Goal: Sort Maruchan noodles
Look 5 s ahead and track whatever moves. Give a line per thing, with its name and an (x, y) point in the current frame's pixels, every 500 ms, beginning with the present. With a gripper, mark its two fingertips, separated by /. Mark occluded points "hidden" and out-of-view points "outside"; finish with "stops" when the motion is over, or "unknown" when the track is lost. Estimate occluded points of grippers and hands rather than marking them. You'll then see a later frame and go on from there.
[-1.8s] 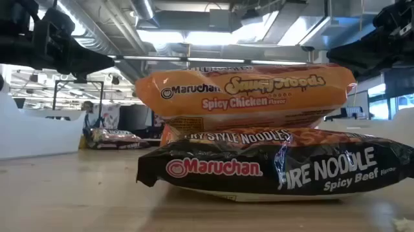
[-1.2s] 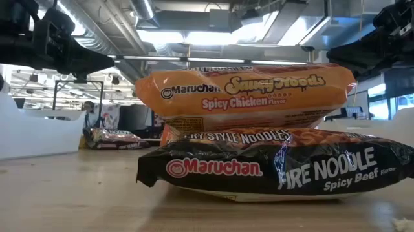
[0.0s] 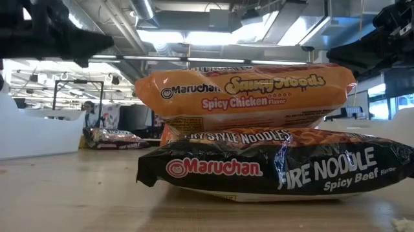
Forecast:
robot's left gripper: (114, 39)/(112, 36) (117, 26)/(116, 21) (148, 33)/(148, 28) (179, 44)/(180, 40) (200, 47)/(201, 42) (205, 65)/(207, 53) (210, 51)/(211, 39) (209, 57)/(211, 35) (220, 90)/(224, 71) (212, 114)/(214, 98) (209, 127)/(211, 111)
robot's right gripper: (330, 53)/(329, 55) (330, 53)/(329, 55) (329, 51)/(328, 52) (329, 43)/(328, 45) (331, 33)/(329, 36) (328, 27)/(320, 44) (315, 31)/(313, 47) (313, 31)/(310, 47) (312, 32)/(307, 49) stops

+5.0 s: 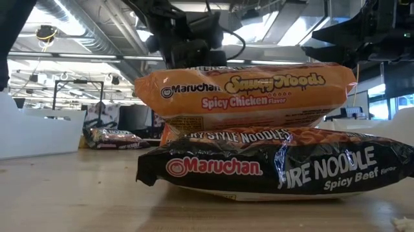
red-orange Saucy Noods packet: (202, 137) (201, 137) (192, 135) (189, 135) (186, 129) (191, 102) (204, 75) (217, 54) (221, 50) (222, 46) (222, 43)
robot's left gripper: (209, 127)/(211, 111) (204, 138)/(207, 123) (200, 144)/(200, 127) (201, 141)/(200, 133) (200, 138)/(199, 134) (191, 92)/(191, 91) (193, 63)/(194, 62) (212, 47)/(213, 47) (216, 45)/(217, 44) (202, 32)/(204, 27) (166, 19)/(166, 9)
robot's right gripper: (312, 34)/(306, 51) (312, 34)/(306, 51) (311, 34)/(306, 51) (311, 35)/(306, 51) (311, 35)/(306, 51) (308, 36)/(307, 53) (283, 29)/(279, 49) (240, 46)/(239, 65) (226, 63)/(227, 72) (227, 65)/(227, 69) (227, 57)/(227, 60)

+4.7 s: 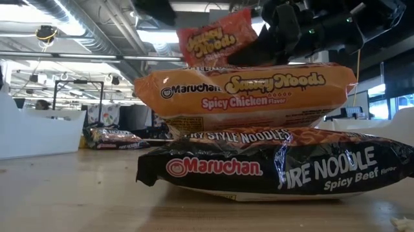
red-orange Saucy Noods packet: (222, 45) (222, 42) (222, 39) (222, 39) (223, 39) (223, 39) (175, 25) (119, 37) (63, 55) (44, 81) (51, 90)
robot's left gripper: (174, 25)/(175, 18) (169, 22)/(170, 12) (191, 22)/(192, 1) (218, 36)/(222, 19) (216, 65)/(218, 54) (217, 63)/(217, 57) (172, 48)/(171, 43) (99, 32)/(94, 26) (53, 65)/(44, 62) (34, 83)/(22, 81) (42, 95)/(30, 94)
robot's right gripper: (227, 61)/(228, 64) (226, 55)/(227, 58) (226, 53)/(226, 56) (226, 52)/(226, 56) (226, 54)/(227, 58) (226, 52)/(226, 56) (236, 38)/(234, 52) (242, 52)/(239, 65) stops

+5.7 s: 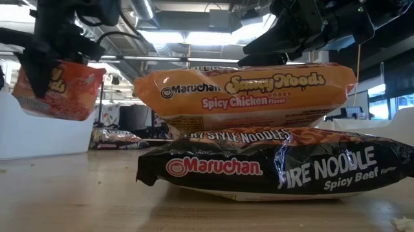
red-orange Saucy Noods packet: (58, 93) (65, 106) (73, 110) (78, 118) (82, 120) (86, 122) stops
white plastic bin: (38, 127) (44, 127) (50, 127) (52, 127) (55, 127) (58, 128) stops
robot's left gripper: (53, 97)/(42, 97) (62, 114)/(51, 116) (69, 117)/(59, 119) (70, 126)/(62, 128) (72, 125)/(64, 128) (87, 114)/(79, 121) (102, 97)/(97, 99) (159, 72)/(164, 66) (182, 73)/(189, 64) (184, 110)/(192, 107) (182, 133)/(189, 132)
robot's right gripper: (242, 52)/(239, 64) (242, 52)/(239, 64) (240, 58)/(236, 69) (241, 53)/(235, 66) (241, 52)/(235, 66) (241, 52)/(235, 66) (240, 52)/(235, 66) (249, 66)/(250, 79) (256, 91)/(259, 99) (251, 128)/(257, 135) (238, 139)/(247, 149)

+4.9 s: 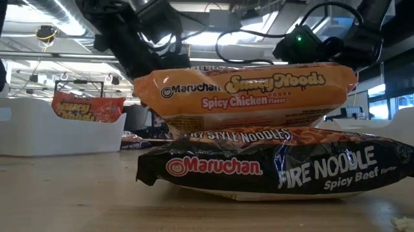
robot's left gripper: (182, 129)/(190, 128) (195, 138)/(203, 136) (209, 129)/(217, 124) (188, 107)/(195, 100) (183, 135)/(189, 132) (185, 147)/(192, 146) (201, 135)/(208, 132) (201, 126)/(208, 123) (199, 86)/(204, 77) (216, 65)/(219, 49) (209, 99)/(213, 87)
robot's right gripper: (239, 136)/(247, 146) (237, 141)/(245, 152) (241, 139)/(246, 151) (259, 123)/(263, 136) (259, 140)/(266, 151) (254, 136)/(260, 150) (236, 117)/(240, 133) (236, 122)/(236, 130) (233, 117)/(232, 120) (222, 106)/(221, 108) (219, 105)/(218, 107)

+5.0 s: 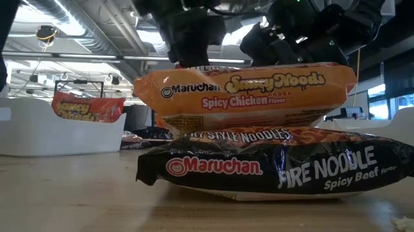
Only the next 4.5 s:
red-orange Saucy Noods packet: (87, 122) (87, 122) (87, 122) (87, 122) (87, 122) (103, 122) (112, 123) (119, 124) stops
red-orange Saucy Noods packet: (199, 101) (200, 104) (169, 86) (117, 57) (67, 90) (100, 111) (110, 117) (120, 122) (122, 125) (122, 125)
white plastic bin: (59, 128) (59, 128) (59, 128) (59, 128) (59, 128) (78, 129) (94, 130) (108, 130) stops
robot's left gripper: (209, 99)/(213, 87) (204, 112)/(206, 102) (185, 88)/(185, 83) (122, 55)/(119, 52) (79, 86)/(75, 86) (101, 108)/(99, 109) (114, 113)/(109, 116) (123, 111)/(117, 117) (125, 102)/(122, 106) (81, 102)/(71, 100)
robot's right gripper: (219, 105)/(218, 107) (220, 105)/(219, 107) (229, 82)/(225, 90) (246, 81)/(239, 91) stops

